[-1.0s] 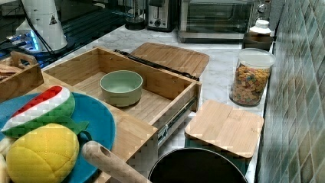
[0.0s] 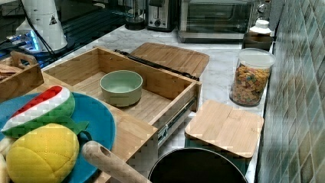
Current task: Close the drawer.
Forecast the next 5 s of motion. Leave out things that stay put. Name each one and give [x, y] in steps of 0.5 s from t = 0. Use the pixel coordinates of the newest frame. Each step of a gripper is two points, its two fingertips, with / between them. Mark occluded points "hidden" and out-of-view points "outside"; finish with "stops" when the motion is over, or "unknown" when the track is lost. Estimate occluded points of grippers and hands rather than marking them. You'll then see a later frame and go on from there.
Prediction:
wooden drawer with black handle: [125, 89] [125, 89] [125, 89] [125, 89] [125, 89] [125, 89] [125, 89] [124, 90] [121, 92] [118, 94] [105, 103]
light green bowl: [121, 88] [121, 88] [121, 88] [121, 88] [121, 88] [121, 88] [121, 88] [121, 89] [118, 90] [114, 92] hidden
black robot gripper: outside outside outside [183, 60]/[186, 61] [181, 61]/[185, 62] [177, 63]/[181, 63] [171, 65]/[174, 66] [162, 68]/[166, 69] [160, 70]/[163, 71] [157, 71]/[161, 72] [145, 79]/[149, 81]

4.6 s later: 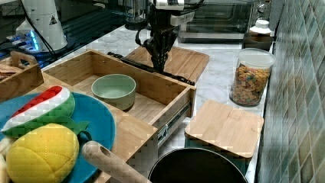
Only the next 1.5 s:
wooden drawer with black handle: [118, 94] [102, 105] [85, 116] [69, 126]
black robot gripper: [157, 71]/[160, 72] [142, 82]/[146, 83] [128, 92]/[132, 93] [114, 102]/[118, 104]

